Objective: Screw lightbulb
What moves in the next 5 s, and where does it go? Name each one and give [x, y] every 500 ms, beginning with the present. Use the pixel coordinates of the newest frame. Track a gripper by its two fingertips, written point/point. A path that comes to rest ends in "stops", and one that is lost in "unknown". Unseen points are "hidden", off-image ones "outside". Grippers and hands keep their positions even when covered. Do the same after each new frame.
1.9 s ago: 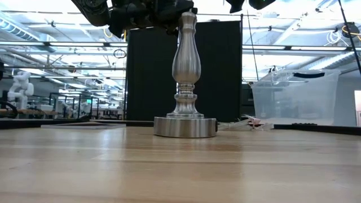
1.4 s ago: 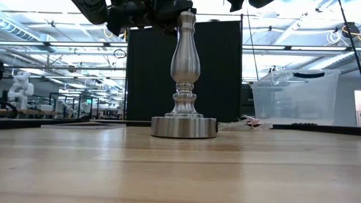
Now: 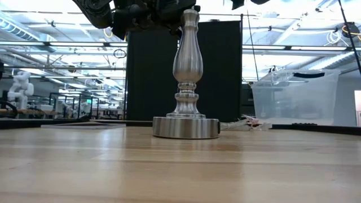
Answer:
white lightbulb: hidden hidden hidden hidden hidden hidden [219, 26] [236, 80] [248, 107] [246, 113] [244, 119]
right gripper: outside outside outside outside outside outside outside [227, 78]/[242, 83] [237, 106]/[253, 110] [237, 111]/[253, 115] [237, 115]/[253, 119]

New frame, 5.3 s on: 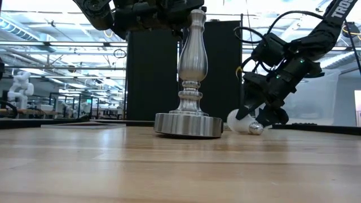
brushed metal lamp: [191, 84] [192, 84] [183, 76] [168, 65] [153, 53] [114, 72] [121, 80] [120, 80] [121, 80] [119, 80] [123, 82]
white lightbulb: [243, 122] [235, 122] [232, 122] stops
left gripper: [204, 2]/[206, 9] [205, 2]/[207, 9] outside outside outside outside [164, 0]/[158, 7] outside outside outside outside
right gripper: [237, 118]/[253, 122] [237, 84]/[244, 97] [243, 54]/[245, 67] [253, 27]/[253, 35] [263, 0]/[260, 3] outside [275, 0]/[268, 6] [276, 0]/[268, 10] [273, 0]/[267, 12] stops

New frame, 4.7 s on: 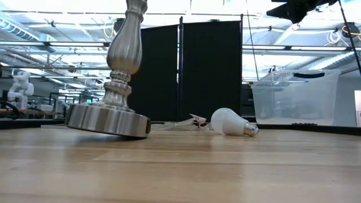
brushed metal lamp: [118, 80] [126, 83] [128, 83] [126, 83] [124, 83] stops
left gripper: outside outside outside outside outside outside outside outside [86, 35]/[98, 47] [87, 45]/[98, 54] [87, 49]/[98, 57]
right gripper: [271, 1]/[266, 13] [271, 1]/[266, 13] [272, 1]/[266, 14] [272, 2]/[267, 15] [273, 3]/[267, 18] [274, 6]/[268, 21] [276, 14]/[269, 27] [279, 21]/[270, 34] [281, 30]/[271, 41] [281, 43]/[271, 52] [282, 48]/[272, 56]

